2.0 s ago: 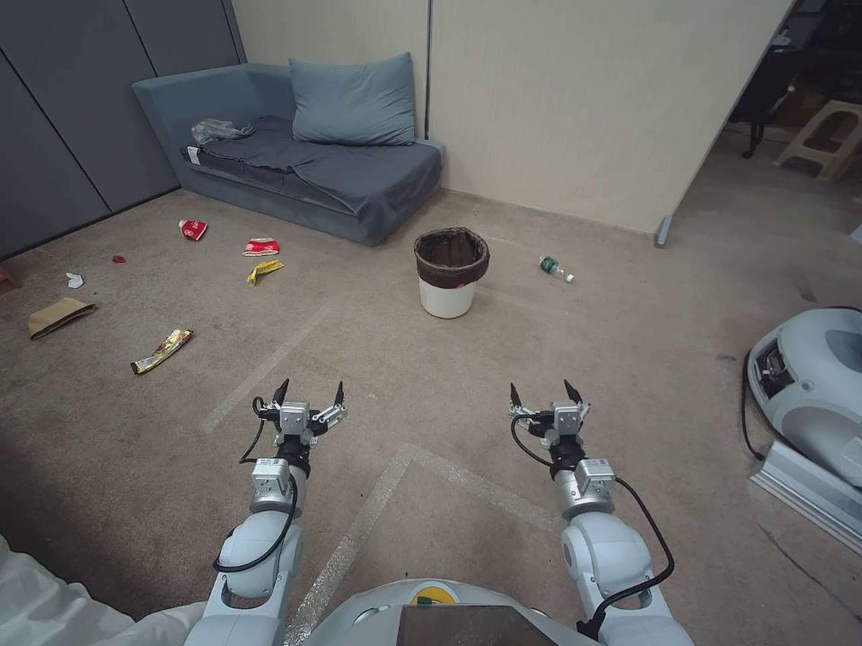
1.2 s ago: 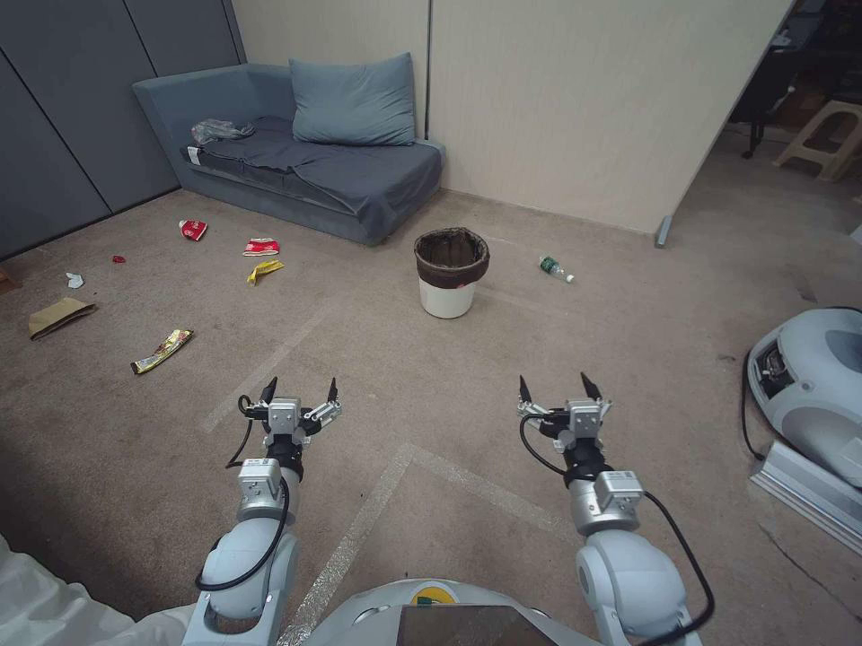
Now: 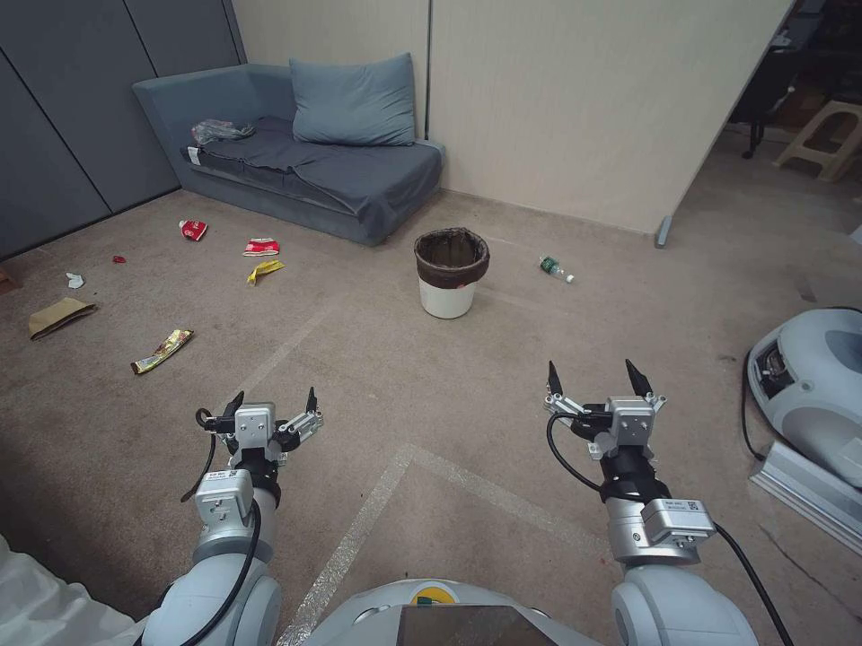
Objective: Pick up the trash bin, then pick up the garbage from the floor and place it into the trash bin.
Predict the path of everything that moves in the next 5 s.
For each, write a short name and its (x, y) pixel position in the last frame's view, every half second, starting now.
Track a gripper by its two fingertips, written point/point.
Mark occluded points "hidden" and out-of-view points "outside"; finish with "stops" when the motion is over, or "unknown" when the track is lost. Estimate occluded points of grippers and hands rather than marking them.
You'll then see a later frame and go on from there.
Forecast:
white trash bin with black liner: (450, 272) (450, 276) (453, 300) (456, 323) (460, 351) (464, 384) (470, 423) (474, 444) stops
plastic bottle with green label: (556, 269) (556, 273) (566, 292) (576, 311) (587, 333) (599, 359) (612, 386) (624, 404) stops
yellow wrapper: (264, 271) (263, 275) (249, 293) (239, 312) (227, 336) (213, 362) (197, 390) (190, 405) stops
robot's left gripper: (247, 393)/(315, 387) (243, 392)/(311, 388) (243, 393)/(311, 388) (244, 393)/(312, 389) (244, 393)/(312, 389) (245, 393)/(313, 389) (245, 393)/(313, 389) (247, 394)/(315, 391) (263, 400)/(328, 397) (336, 376)/(388, 379) (390, 384)/(432, 388)
robot's right gripper: (628, 364)/(555, 364) (625, 365)/(553, 365) (623, 366)/(551, 366) (622, 366)/(550, 367) (622, 365)/(550, 366) (618, 365)/(547, 367) (615, 364)/(544, 368) (613, 360)/(541, 366) (610, 361)/(538, 368) (633, 357)/(559, 360) (647, 351)/(572, 354)

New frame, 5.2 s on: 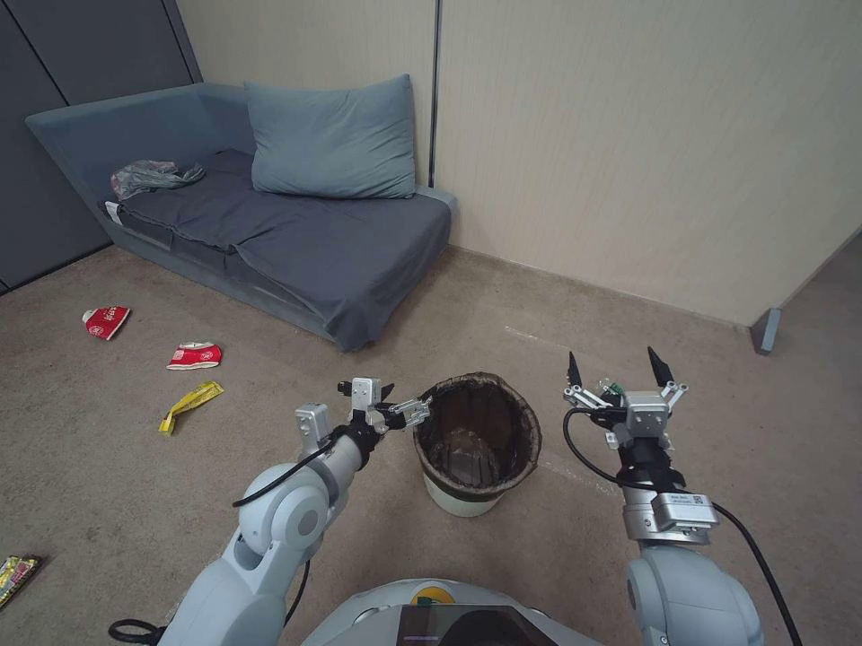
white trash bin with black liner: (474, 444) (474, 444) (474, 444) (474, 444) (474, 444) (476, 445) (475, 443) (464, 437) (447, 432) (424, 443) (412, 428)
robot's left gripper: (399, 385)/(438, 388) (407, 399)/(445, 400) (394, 406)/(432, 404) (409, 411)/(445, 410) (413, 423)/(439, 422) (434, 433)/(440, 433) (438, 442)/(442, 442) (426, 430)/(427, 430) (393, 409)/(394, 408) (361, 409)/(363, 409) (348, 398)/(350, 398)
robot's right gripper: (651, 352)/(575, 355) (666, 355)/(587, 356) (665, 357)/(587, 357) (665, 357)/(587, 358) (664, 357)/(586, 358) (663, 356)/(585, 357) (660, 356)/(582, 357) (666, 358)/(587, 357) (659, 353)/(580, 352) (661, 350)/(580, 350) (674, 352)/(591, 350)

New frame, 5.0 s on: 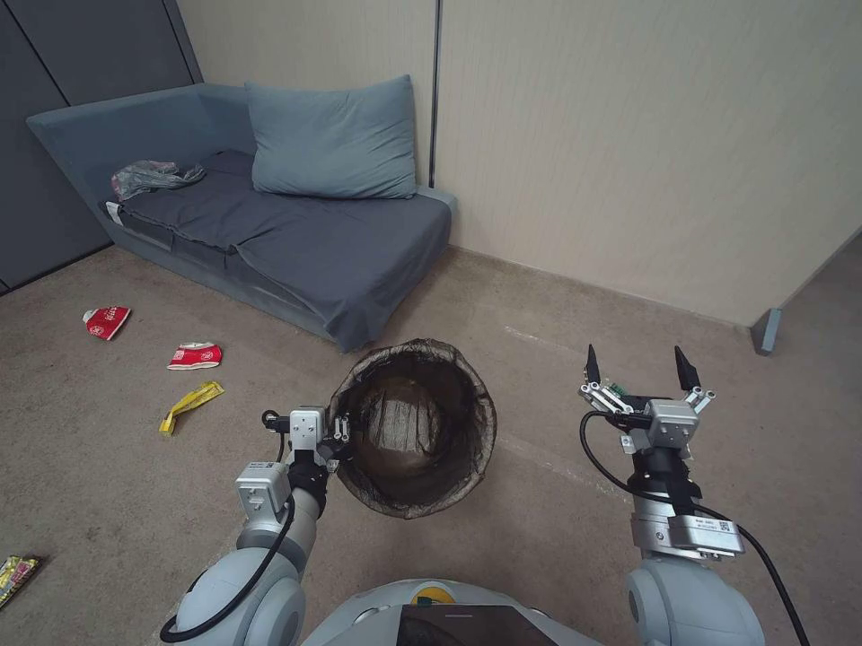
plastic bottle with green label: (624, 404) (624, 404) (634, 421) (637, 426) stops
yellow wrapper: (190, 405) (190, 405) (182, 420) (179, 425) (177, 431) stops
robot's left gripper: (348, 398)/(350, 398) (348, 395)/(350, 395) (350, 394)/(352, 394) (350, 395)/(352, 395) (352, 395)/(354, 395) (348, 401)/(350, 401) (345, 404)/(347, 404) (345, 407)/(347, 407) (345, 410)/(347, 410) stops
robot's right gripper: (674, 352)/(591, 350) (681, 352)/(598, 347) (684, 349)/(601, 344) (684, 349)/(601, 344) (730, 325)/(642, 319) (721, 305)/(648, 305) (704, 298)/(640, 310) (652, 349)/(616, 379) (663, 400)/(632, 428) (667, 410)/(634, 433) (675, 416)/(639, 435)

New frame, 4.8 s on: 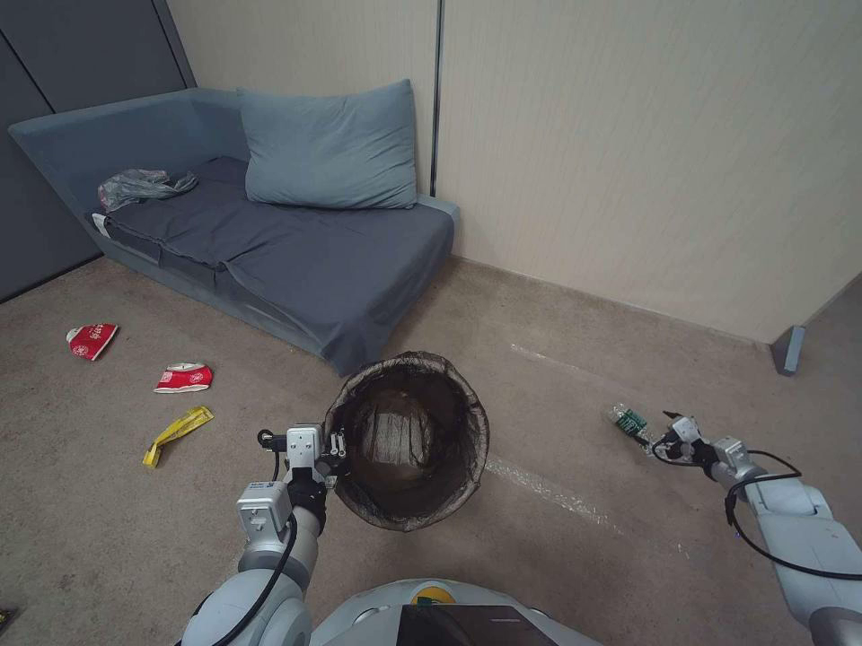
white trash bin with black liner: (407, 440) (403, 447) (401, 449) (400, 449) (399, 449) (404, 454) (412, 458) (415, 457) (417, 460) (417, 461) (412, 454)
plastic bottle with green label: (640, 431) (640, 431) (638, 434) (638, 432) (639, 429) (627, 387) (548, 339) (424, 391) (415, 424) (406, 456) (401, 451)
robot's left gripper: (343, 412)/(344, 412) (339, 418)/(341, 418) (337, 421)/(338, 420) (334, 422)/(336, 421) (333, 421)/(335, 421) (341, 426)/(343, 426) (353, 430)/(354, 430) stops
robot's right gripper: (672, 414)/(638, 434) (677, 419)/(640, 435) (664, 418)/(626, 428) (656, 441)/(631, 442) (648, 437)/(635, 437) (643, 387)/(629, 388) (540, 325)/(527, 332) (425, 392)/(412, 406) (421, 424)/(409, 438) (430, 423)/(400, 462) (446, 398)/(405, 445)

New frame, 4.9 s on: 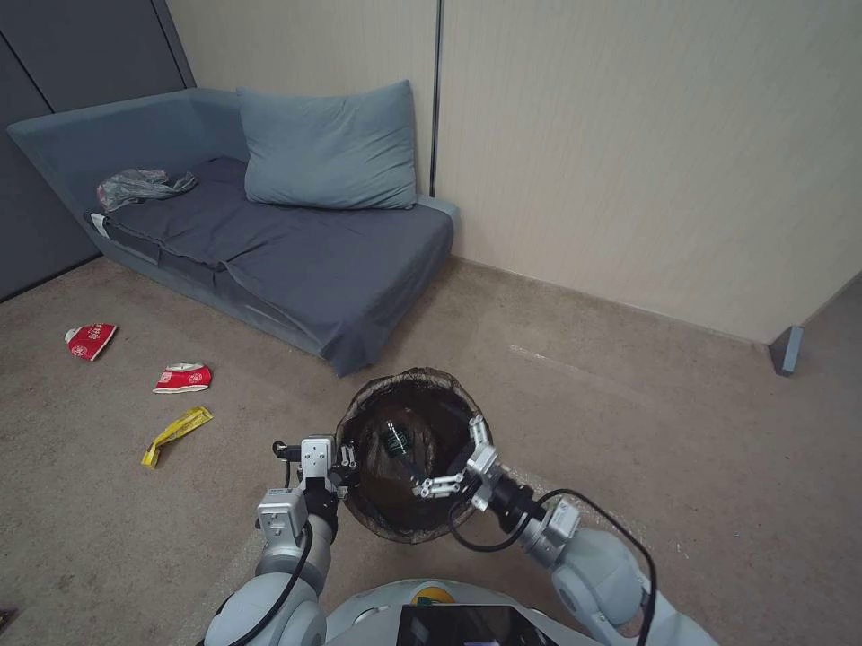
white trash bin with black liner: (414, 455) (408, 448) (404, 443) (401, 443) (399, 443) (399, 443) (399, 443) (399, 443) (400, 442) stops
plastic bottle with green label: (403, 451) (392, 449) (387, 445) (385, 445) stops
yellow wrapper: (176, 432) (176, 432) (181, 429) (202, 416) (251, 390) (322, 364) (392, 350) (457, 352) (512, 360) (530, 365) (537, 370)
robot's left gripper: (352, 426)/(354, 426) (349, 421)/(350, 421) (341, 416)/(342, 416) (338, 417)/(339, 417) (337, 418)/(339, 418) (336, 419)/(337, 418) (336, 418)/(338, 418) stops
robot's right gripper: (439, 410)/(399, 458) (541, 332)/(482, 356) (620, 387)/(552, 387) (624, 389)/(555, 387) (620, 387)/(551, 386) (614, 385)/(546, 385) (614, 383)/(545, 384) (619, 381)/(550, 380) stops

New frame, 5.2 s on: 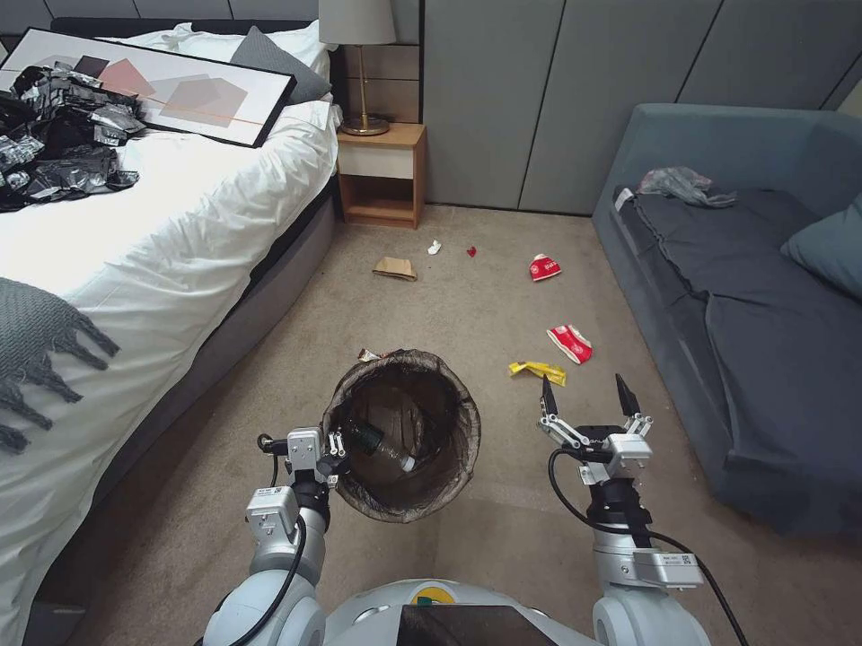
yellow wrapper: (537, 371) (551, 417) (566, 464) (575, 487) (575, 487) (575, 487) (575, 487) (575, 487) (568, 473) (554, 457) (555, 454)
robot's right gripper: (617, 378)/(548, 378) (615, 378)/(547, 379) (613, 378)/(544, 379) (610, 372)/(539, 378) (597, 370)/(532, 388) (585, 395)/(540, 426) (577, 421)/(543, 454) (584, 455)/(559, 490) (587, 445)/(564, 475) (557, 453)/(546, 467) (562, 457)/(562, 457)

